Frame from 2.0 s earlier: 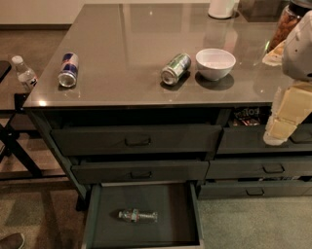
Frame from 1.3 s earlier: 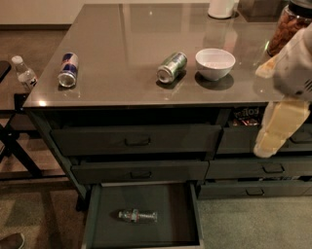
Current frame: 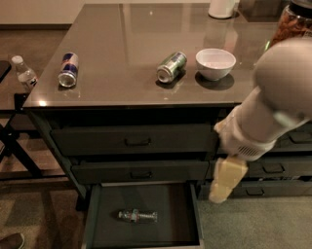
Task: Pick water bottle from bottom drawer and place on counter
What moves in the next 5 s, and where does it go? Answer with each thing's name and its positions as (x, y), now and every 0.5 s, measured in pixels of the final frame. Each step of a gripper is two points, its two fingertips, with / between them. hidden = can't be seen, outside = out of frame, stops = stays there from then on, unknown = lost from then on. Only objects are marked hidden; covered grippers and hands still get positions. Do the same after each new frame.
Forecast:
robot gripper: (216, 199)/(215, 128) (201, 207)/(203, 142) (191, 212)/(195, 153) (183, 216)/(188, 162) (173, 225)/(179, 175) (158, 236)/(166, 190) (154, 242)/(162, 198) (152, 242)/(161, 201) (150, 241)/(160, 204) (148, 238)/(158, 203) (145, 236)/(156, 202)

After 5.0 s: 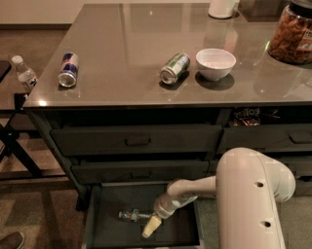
clear plastic water bottle: (138, 216) (138, 216) (138, 216) (138, 216) (138, 216) (138, 216) (138, 217) (137, 220) (136, 221) (136, 221) (138, 223)
robot gripper: (145, 236)/(156, 202) (142, 236)/(153, 202) (137, 236)/(148, 204) (135, 236)/(145, 205) (135, 236)/(145, 206) (135, 236)/(145, 207) (136, 232)/(143, 212) (137, 228)/(141, 217) (137, 228)/(141, 218) (138, 228)/(142, 218) (140, 231)/(144, 220)

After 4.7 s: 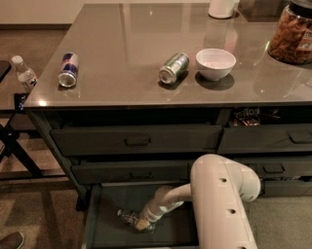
clear plastic water bottle: (136, 221) (139, 224) (141, 224) (142, 221) (145, 214) (144, 211) (142, 204) (140, 195) (137, 187) (137, 180) (137, 166)
robot gripper: (138, 229)/(142, 218) (141, 232)/(145, 221) (141, 232)/(146, 221) (142, 229)/(147, 218) (145, 223)/(150, 212) (143, 219)/(149, 208) (141, 213)/(148, 201) (139, 203)/(146, 191) (137, 196)/(144, 182) (136, 189)/(144, 174) (137, 178)/(145, 160)

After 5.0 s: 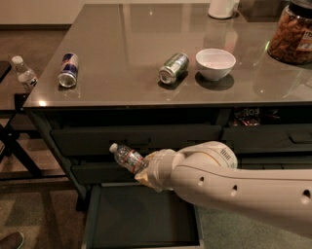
clear plastic water bottle: (137, 166) (136, 164) (134, 151) (131, 139) (128, 126) (122, 112) (120, 101) (118, 86) (117, 72) (119, 66) (123, 54)
robot gripper: (137, 178)/(145, 160) (135, 175)/(144, 157) (133, 163)/(142, 144) (131, 151)/(141, 131) (127, 139)/(137, 118) (122, 126)/(132, 104) (119, 115)/(129, 94) (117, 98)/(127, 78) (116, 85)/(125, 64) (117, 79)/(127, 58) (121, 66)/(130, 47)

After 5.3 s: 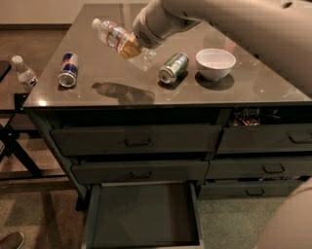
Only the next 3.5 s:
clear plastic water bottle: (124, 45) (117, 41) (111, 41) (111, 45) (116, 55) (119, 62) (119, 65) (120, 65)
robot gripper: (122, 55)/(132, 37) (115, 52)/(124, 34) (108, 50)/(118, 33) (107, 54)/(116, 37) (111, 62)/(120, 45) (114, 69)/(122, 52) (114, 71)/(122, 55) (114, 72)/(122, 54)

